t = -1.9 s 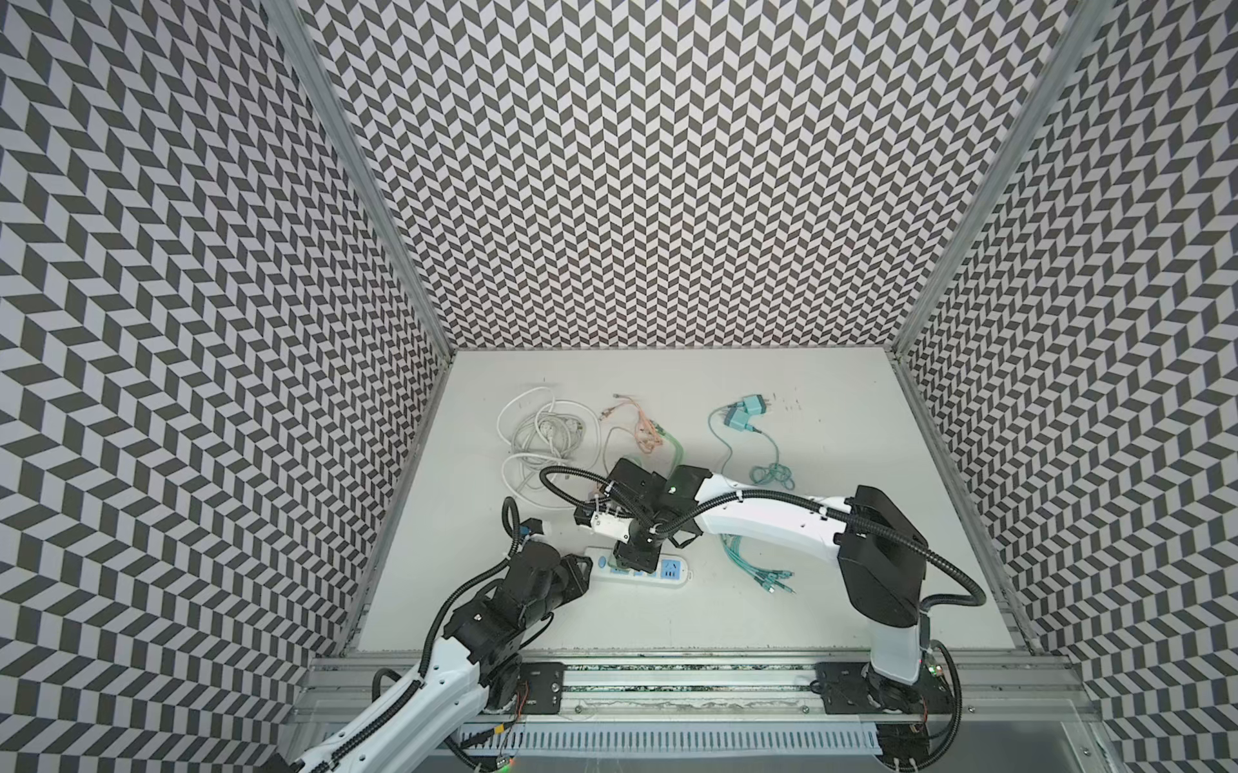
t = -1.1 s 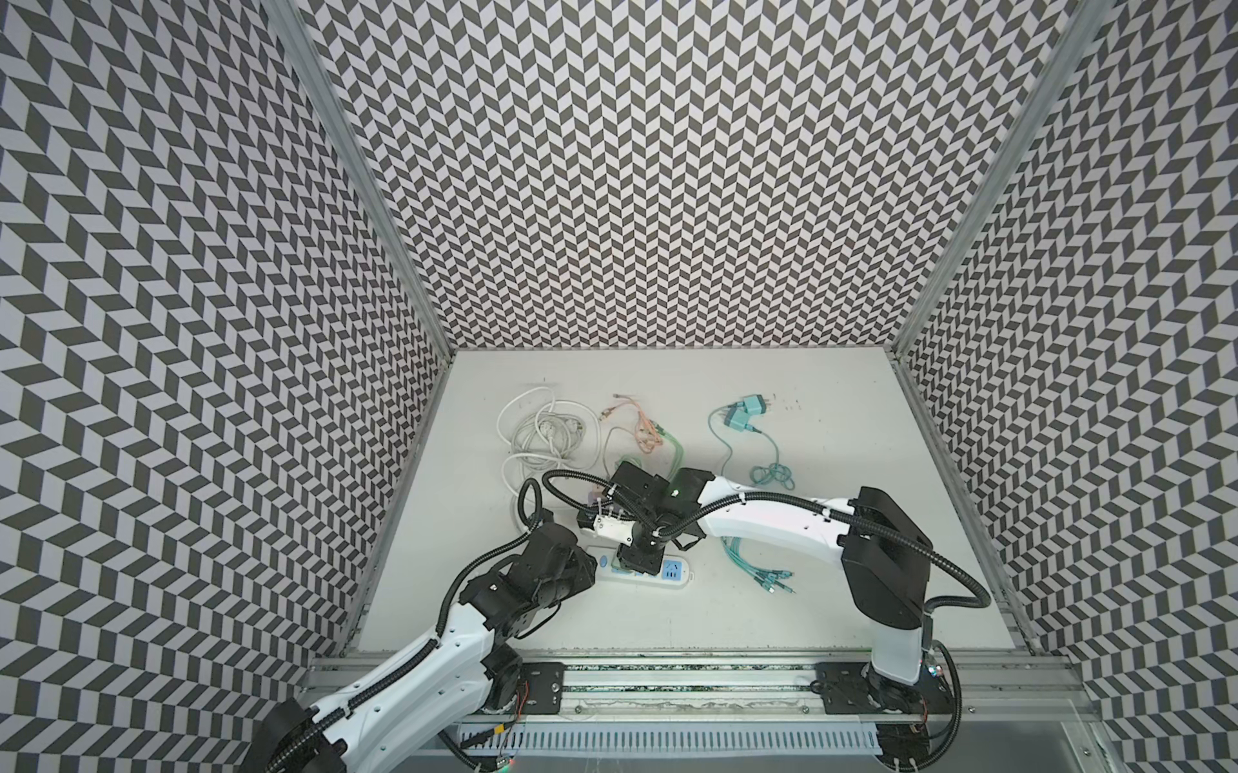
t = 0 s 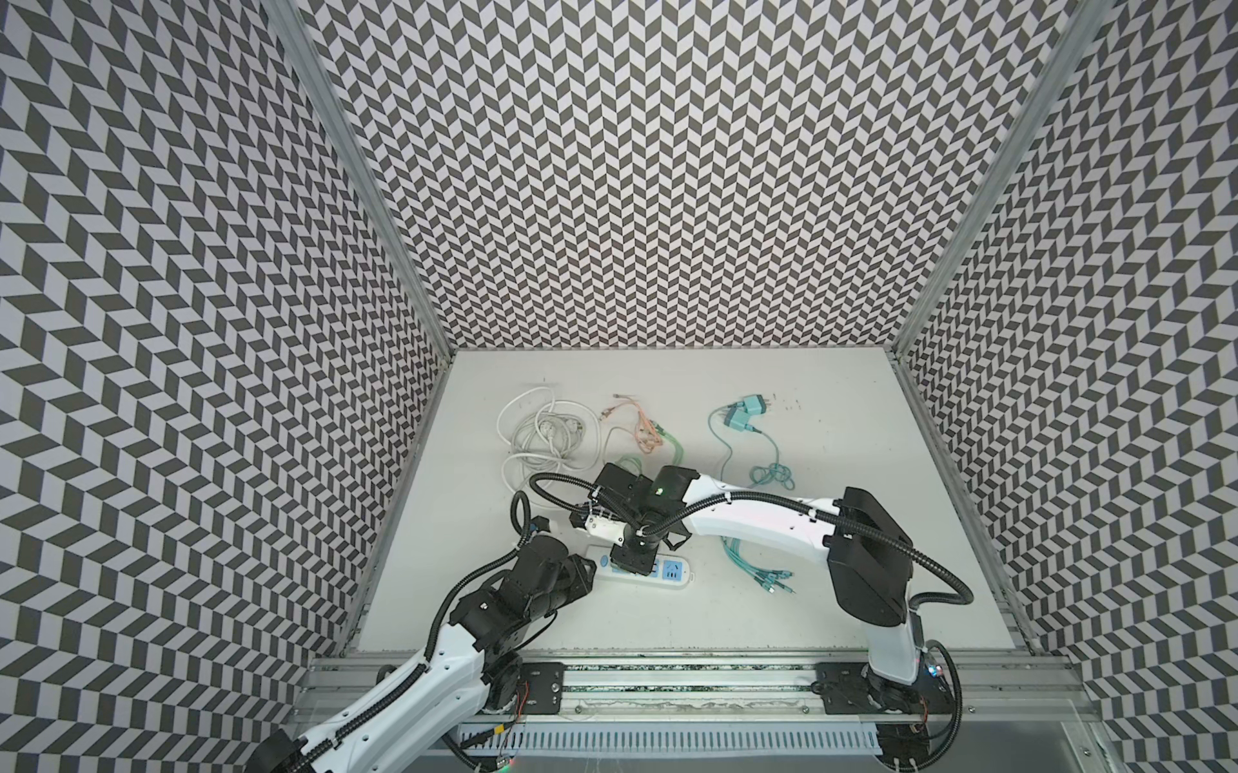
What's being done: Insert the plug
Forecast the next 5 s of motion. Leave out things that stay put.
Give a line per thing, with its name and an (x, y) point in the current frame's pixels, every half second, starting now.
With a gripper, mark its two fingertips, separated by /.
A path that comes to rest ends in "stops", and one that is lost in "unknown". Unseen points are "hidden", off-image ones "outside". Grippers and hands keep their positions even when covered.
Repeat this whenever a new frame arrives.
left gripper: (592, 560)/(590, 578) (594, 560)/(590, 578) (596, 560)/(592, 578) (598, 560)/(594, 577) (600, 556)/(596, 575) (602, 551)/(597, 571) (599, 539)/(594, 561) (593, 517)/(589, 538) (582, 497)/(578, 516) (581, 487)/(575, 508) (582, 481)/(573, 504)
right gripper: (615, 562)/(629, 555) (613, 564)/(629, 557) (611, 564)/(627, 557) (611, 564)/(627, 557) (612, 564)/(628, 557) (621, 566)/(635, 556) (649, 554)/(658, 537) (693, 505)/(698, 491) (722, 466)/(729, 452) (727, 439)/(738, 426) (737, 427)/(747, 412)

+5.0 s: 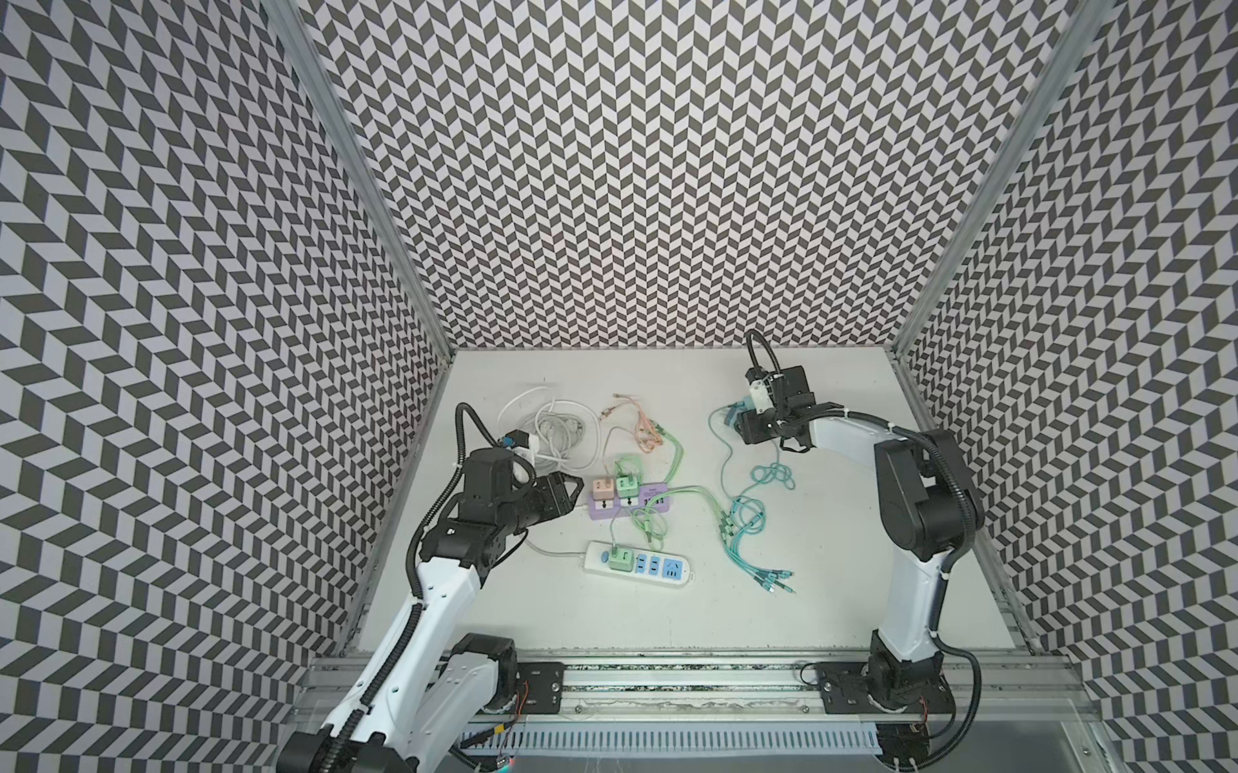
teal plug: (737, 417) (737, 417) (738, 415) (741, 413) (747, 412) (766, 383) (776, 340) (781, 294) (781, 308) (745, 375) (697, 453)
left gripper: (582, 481)/(573, 504) (585, 481)/(575, 504) (586, 481)/(575, 504) (586, 481)/(575, 504) (586, 481)/(576, 504) (588, 481)/(578, 502) (590, 473)/(580, 497) (606, 475)/(594, 497) (614, 471)/(601, 493) (631, 469)/(620, 488) (653, 472)/(648, 483)
right gripper: (737, 427)/(747, 412) (734, 424)/(744, 408) (732, 421)/(743, 408) (735, 421)/(746, 407) (741, 419)/(752, 406) (762, 394)/(774, 383) (770, 354)/(781, 342) (772, 309)/(787, 300) (769, 324)/(788, 314) (736, 391)/(756, 378) (693, 471)/(709, 453)

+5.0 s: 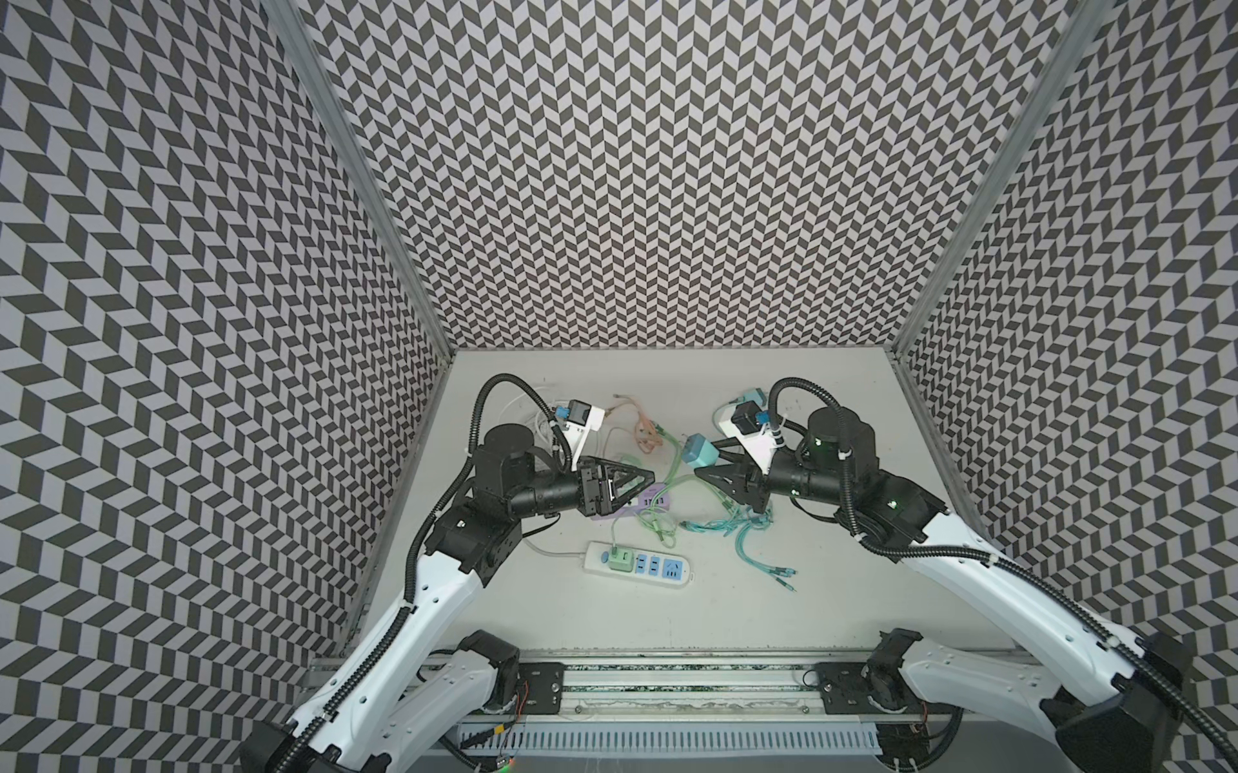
teal plug: (698, 452) (679, 468) (673, 468) (673, 468) (675, 464) (672, 457) (667, 450) (664, 449) (664, 453) stops
left gripper: (652, 472)/(646, 483) (669, 475)/(671, 485) (667, 475)/(669, 483) (669, 472)/(669, 481) (671, 467)/(671, 475) (669, 459)/(669, 467) (663, 454)/(663, 462) (660, 455)/(660, 463) (660, 460)/(662, 468) (660, 465)/(664, 474) (658, 471)/(663, 481)
right gripper: (694, 470)/(710, 452) (675, 487)/(691, 470) (669, 489)/(683, 470) (667, 489)/(683, 470) (679, 501)/(698, 468) (693, 518)/(703, 483) (687, 519)/(689, 488) (680, 501)/(681, 473) (677, 490)/(680, 467) (673, 479)/(679, 461) (670, 470)/(679, 457)

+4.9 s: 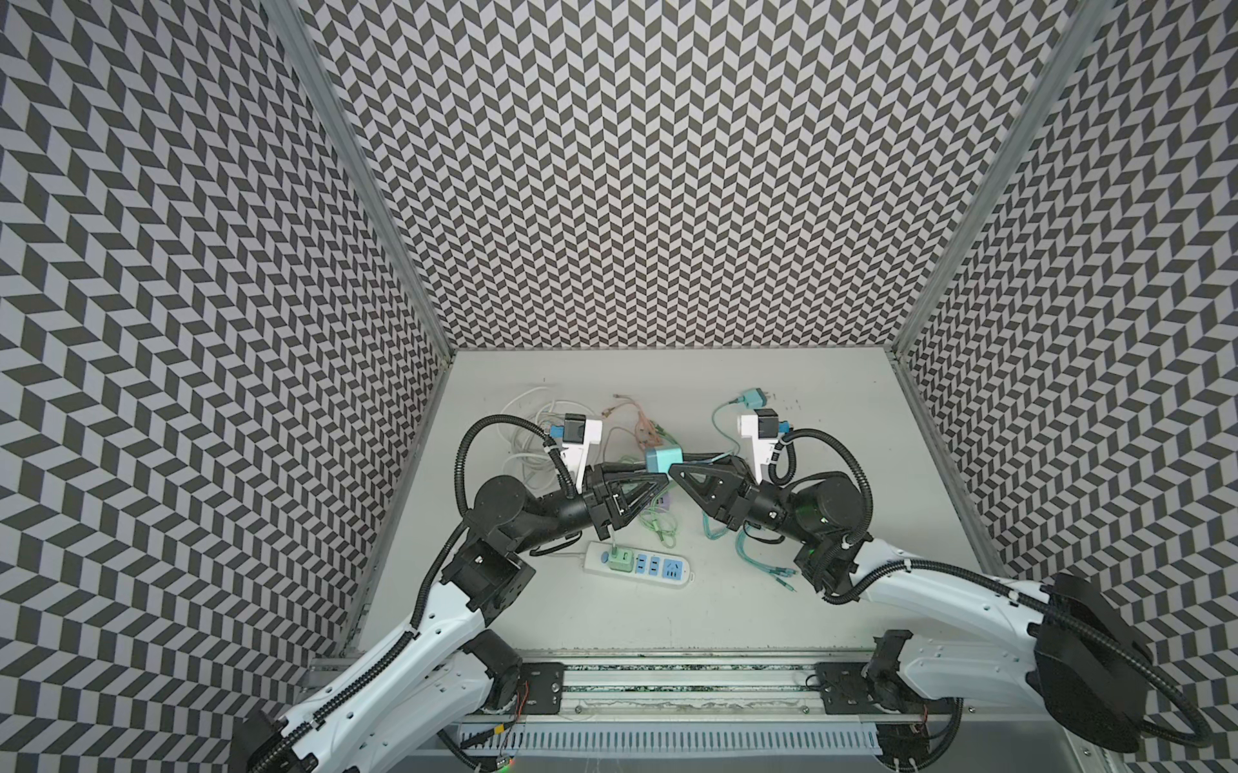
teal plug: (665, 462) (670, 468) (674, 474) (676, 497) (672, 540) (665, 552) hidden hidden hidden hidden hidden
left gripper: (660, 470)/(665, 479) (647, 478)/(648, 489) (634, 486)/(631, 499) (616, 499)/(611, 515) (595, 517)/(590, 536) (595, 526)/(590, 545) (595, 538)/(590, 557) (594, 545)/(590, 565) stops
right gripper: (669, 470)/(679, 456) (672, 476)/(682, 462) (674, 481)/(685, 468) (673, 504)/(685, 491) (667, 545)/(679, 534) (660, 555)/(673, 546) (656, 561)/(668, 551) (648, 564)/(660, 555) stops

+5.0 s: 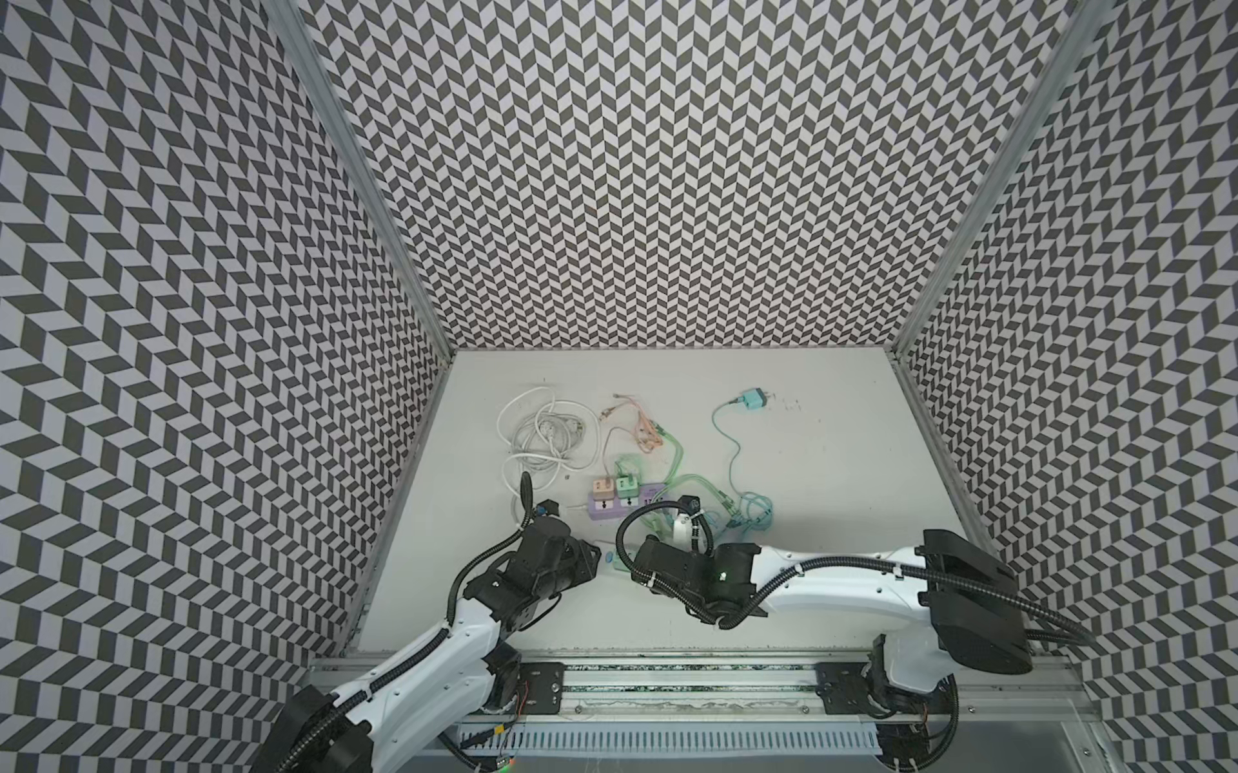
left gripper: (600, 549)/(592, 570) (600, 551)/(594, 571) (600, 553)/(594, 574) (602, 555)/(596, 576) (606, 557)/(598, 576) (607, 555)/(599, 575) (608, 550)/(600, 570) (609, 540)/(601, 562) (606, 530)/(599, 554) (604, 518)/(598, 541) (604, 510)/(596, 535)
right gripper: (646, 564)/(660, 555) (644, 564)/(657, 554) (641, 559)/(655, 550) (638, 554)/(654, 544) (638, 549)/(654, 539) (641, 546)/(656, 537) (643, 547)/(658, 537) (645, 550)/(658, 539) (653, 547)/(666, 534) (671, 537)/(681, 522) (723, 462)/(731, 448)

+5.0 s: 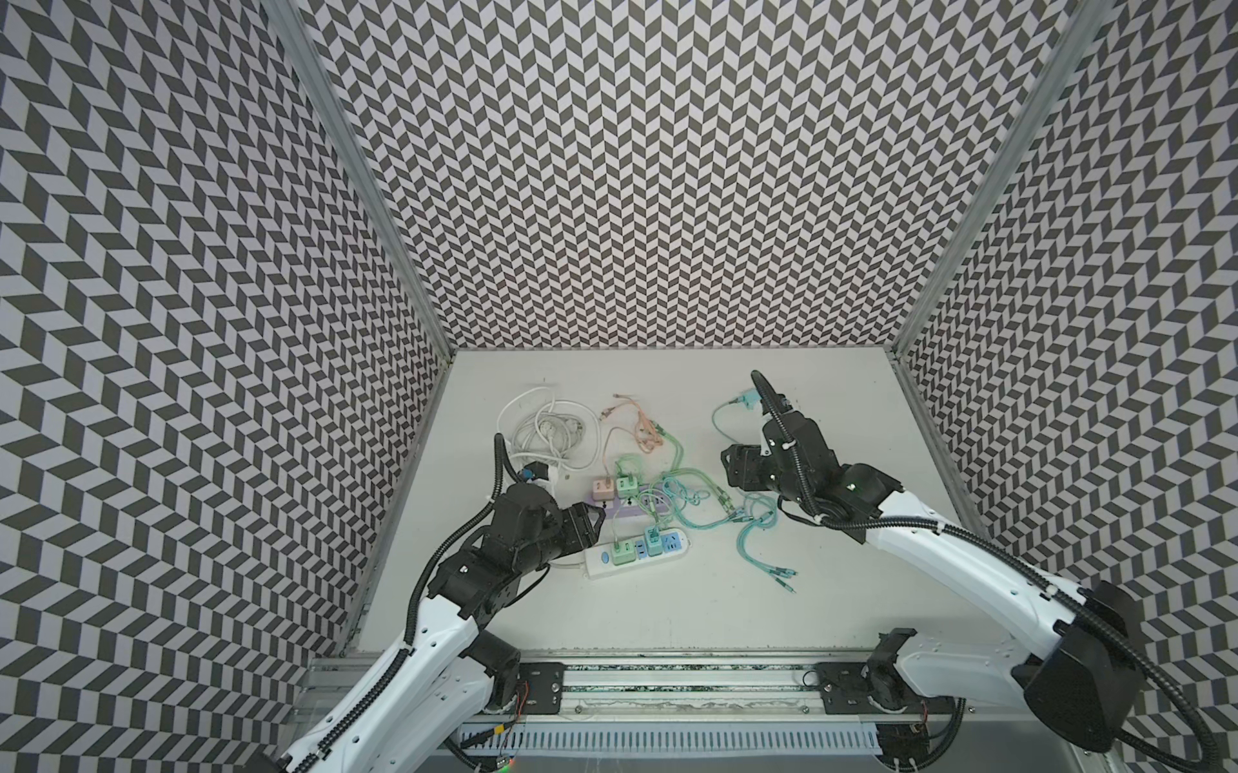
right gripper: (723, 462)/(731, 448) (743, 427)/(752, 412) (735, 407)/(745, 388) (731, 402)/(747, 383) (729, 398)/(745, 379) (731, 397)/(745, 378) (734, 399)/(745, 381) (740, 412)/(748, 392) (752, 443)/(756, 421) (739, 415)/(748, 394) (735, 411)/(748, 392)

